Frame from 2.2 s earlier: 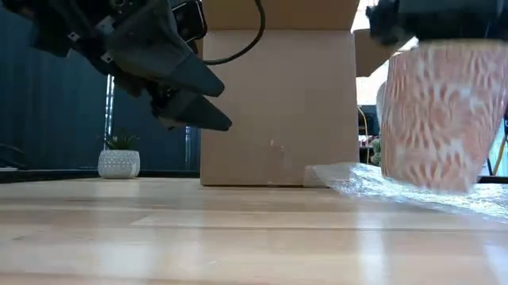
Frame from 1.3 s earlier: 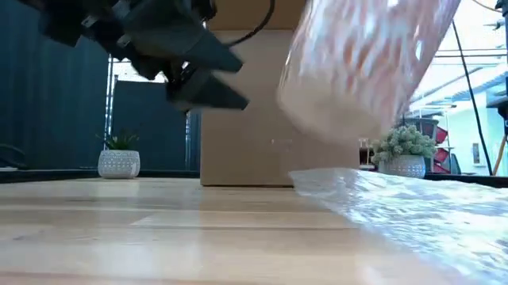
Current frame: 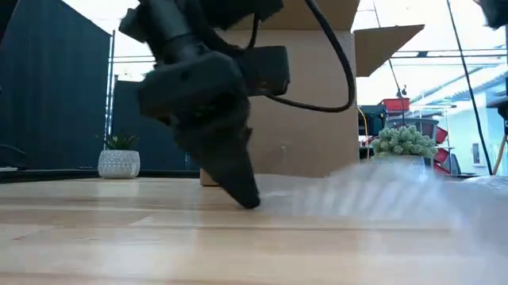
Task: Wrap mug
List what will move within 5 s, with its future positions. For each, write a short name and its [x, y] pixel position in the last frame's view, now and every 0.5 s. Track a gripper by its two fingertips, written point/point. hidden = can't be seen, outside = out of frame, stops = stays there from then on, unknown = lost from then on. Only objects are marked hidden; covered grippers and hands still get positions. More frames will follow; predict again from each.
orange patterned mug: hidden [486, 123] [479, 90] [499, 96] [484, 102] [466, 102] [469, 109] [432, 129] [379, 131] [324, 126] [298, 129]
bubble wrap sheet: [421, 204] [381, 186] [381, 206] [362, 213] [334, 212] [310, 210] [293, 210] [265, 207] [254, 211] [254, 218] [254, 220]
left gripper: [251, 207]/[259, 203] [216, 139]/[222, 135] [250, 175]/[257, 172] [218, 191]/[235, 188] [209, 147]/[226, 142] [209, 108]/[220, 102] [156, 173]/[166, 170] [80, 198]/[101, 192] [44, 175]/[69, 170] [32, 131]/[54, 132] [33, 121]/[54, 124]
right gripper: outside [480, 91]/[464, 99] [474, 58]/[458, 69] outside outside [476, 72]/[464, 81] [476, 75]/[464, 85] [437, 105]/[428, 111] [380, 108]/[374, 115] [318, 97]/[317, 108] [295, 102]/[299, 112]

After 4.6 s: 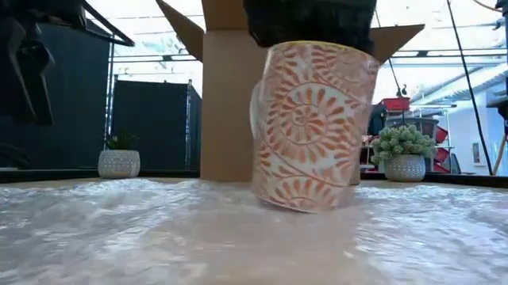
orange patterned mug: [313, 125] [294, 129] [275, 134] [317, 127] [323, 132] [318, 139] [315, 139] [313, 136] [301, 117] [289, 104] [281, 121]
right gripper: [306, 95]/[306, 107] [292, 104]/[297, 113] [286, 103]/[295, 109] [383, 95]/[394, 92] [357, 103]/[368, 97] [307, 107]/[318, 101] [302, 91]/[313, 86] [294, 83]/[303, 78] [287, 76]/[299, 72] [279, 72]/[295, 69] [270, 89]/[287, 83]

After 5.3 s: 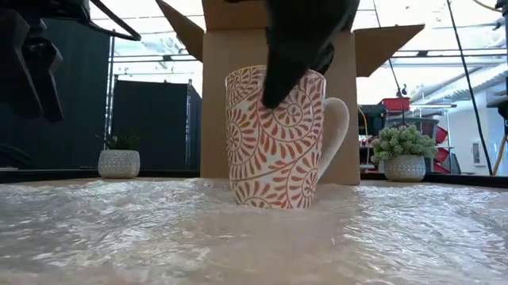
bubble wrap sheet: [254, 220] [254, 220] [254, 220] [254, 220] [254, 220] [256, 220] [260, 220] [262, 219] [270, 210] [276, 185] [283, 160]
left gripper: [37, 116]/[60, 121] [38, 116]/[60, 121] [39, 112]/[63, 118] [41, 110]/[65, 118] [44, 104]/[70, 114] [46, 100]/[73, 112] [47, 100]/[74, 112] [56, 98]/[80, 112] [62, 97]/[84, 110] [80, 94]/[95, 100] [98, 91]/[107, 91]
right gripper: [269, 108]/[286, 99] [332, 32]/[338, 28] outside outside outside outside outside outside outside outside [435, 38]/[446, 38]

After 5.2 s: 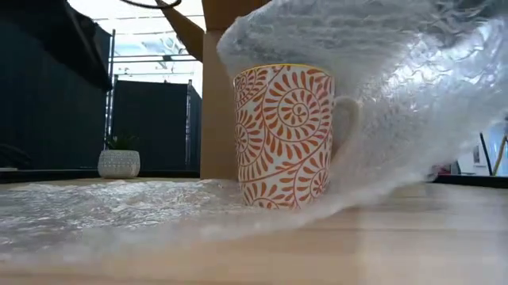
orange patterned mug: [288, 136] [280, 136] [273, 135] [266, 135] [264, 135] stops
bubble wrap sheet: [286, 150] [284, 153] [283, 156] [282, 159] [282, 162] [282, 165] [281, 168] [278, 168] [275, 172] [262, 177] [258, 176]
left gripper: [105, 89]/[111, 87] [127, 98]/[134, 94] [150, 106]/[158, 101] [168, 114]/[176, 107] [166, 115]/[173, 109] [165, 117]/[171, 111] [157, 114]/[163, 109] [136, 75]/[143, 71] [135, 35]/[141, 30] [133, 36]/[139, 32] [131, 43]/[137, 39]
right gripper: [435, 38]/[446, 38] [372, 43]/[383, 42] [309, 48]/[319, 46] [258, 51]/[268, 49] [256, 50]/[267, 48] [255, 49]/[267, 47] [251, 49]/[265, 46] [242, 48]/[264, 44] [263, 29]/[281, 26] outside [250, 71]/[274, 67]

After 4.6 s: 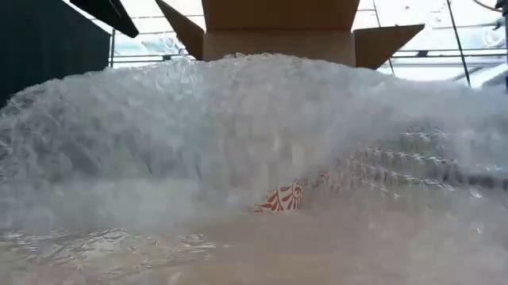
orange patterned mug: [261, 135] [261, 135] [263, 135] [262, 135] [264, 135] [268, 134] stops
bubble wrap sheet: [258, 176] [258, 176] [233, 169] [226, 168] [231, 168] [236, 168] [242, 168] [262, 176] [272, 181] stops
left gripper: [132, 37]/[138, 33] [131, 44]/[137, 40] [144, 50]/[149, 46] [147, 51]/[152, 48] [154, 55]/[159, 51] [162, 59]/[168, 55] [171, 63]/[176, 59] [194, 81]/[200, 76] [200, 76]/[207, 71] [183, 48]/[190, 44] [187, 103]/[194, 97]
right gripper: outside [250, 71]/[274, 67] [245, 135]/[267, 118] [237, 151]/[261, 131] [240, 118]/[264, 102] [244, 75]/[269, 67] [249, 33]/[274, 32] [265, 69]/[284, 64] [274, 96]/[290, 88] [274, 106]/[289, 96] [269, 107]/[286, 97]

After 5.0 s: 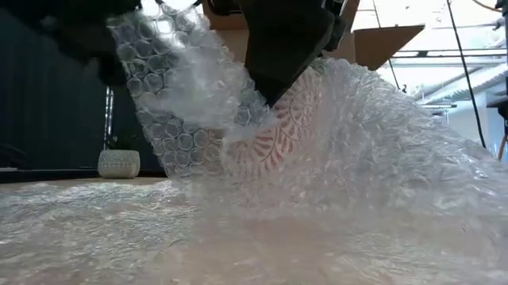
orange patterned mug: [271, 134] [271, 134] [274, 134] [285, 132] [296, 130] [313, 132] [327, 138] stops
bubble wrap sheet: [270, 182] [275, 184] [286, 185] [284, 181] [283, 177] [288, 179] [298, 187] [298, 186] [294, 185] [297, 190] [300, 192]
left gripper: [187, 103]/[194, 97] [230, 107]/[237, 99] [242, 103]/[250, 97] [248, 98]/[256, 93] [254, 94]/[262, 89] [272, 89]/[272, 95] [296, 86]/[283, 108] [300, 88]/[288, 113] [300, 91]/[290, 115] [301, 92]/[291, 115] [268, 82]/[261, 105]
right gripper: [269, 107]/[286, 97] [278, 101]/[291, 93] [278, 87]/[292, 79] [283, 80]/[298, 73] [289, 73]/[304, 67] [312, 74]/[321, 69] [336, 101]/[338, 91] [332, 107]/[337, 94] [316, 78]/[324, 71] [327, 102]/[333, 91] [333, 133]/[339, 116]

